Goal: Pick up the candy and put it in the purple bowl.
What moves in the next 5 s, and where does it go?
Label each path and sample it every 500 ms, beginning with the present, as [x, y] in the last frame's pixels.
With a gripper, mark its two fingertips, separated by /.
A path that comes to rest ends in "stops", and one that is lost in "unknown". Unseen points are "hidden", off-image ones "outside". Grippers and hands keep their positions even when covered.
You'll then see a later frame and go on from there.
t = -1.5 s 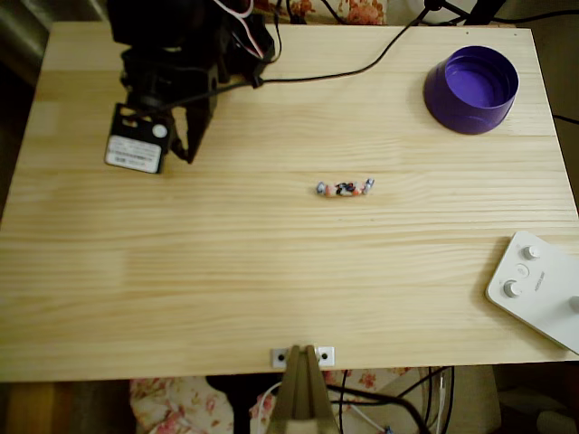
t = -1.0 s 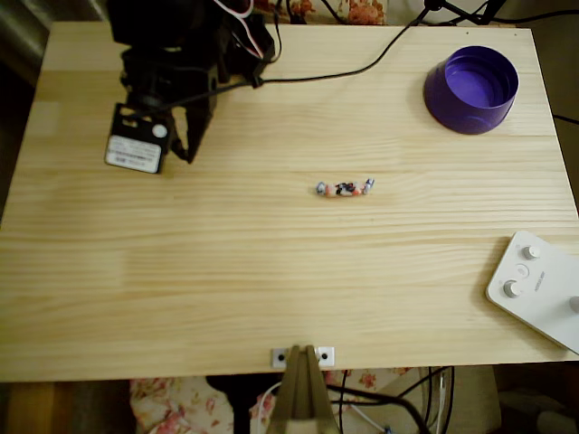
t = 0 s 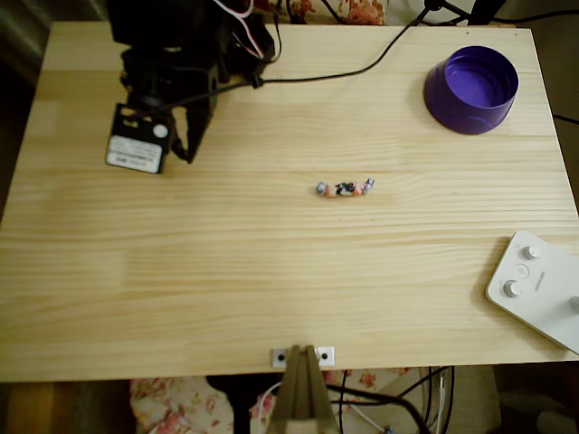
gripper: [192, 162]/[191, 162] [192, 162]/[191, 162] [191, 162]/[190, 161] [192, 162]/[191, 162] [183, 160]/[182, 160] [178, 162]/[177, 161] [271, 170]/[271, 171] [331, 152]/[329, 159] [340, 164]/[333, 189] [350, 174]/[340, 201] [344, 177]/[333, 204]

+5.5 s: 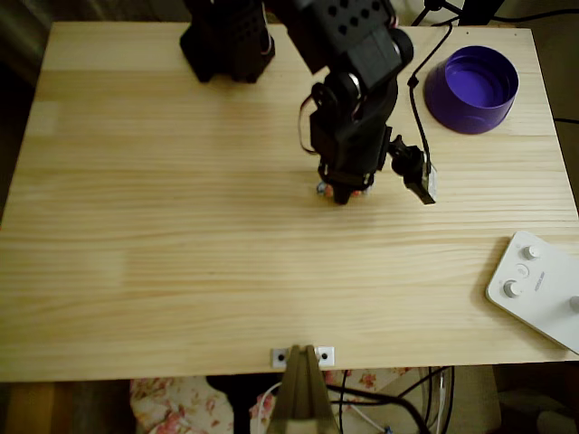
wrapped candy: [345, 188] [340, 176] [423, 103] [507, 27] [508, 53] [485, 84] [477, 101] stops
gripper: [345, 182]/[339, 200] [341, 173]/[339, 180] [429, 97]/[428, 106] [516, 22]/[519, 29] [517, 46]/[519, 53] [494, 55]/[497, 69] [479, 58]/[484, 74] [456, 81]/[457, 81] [350, 133]/[350, 134] [230, 169]/[229, 169] [189, 157]/[188, 157]

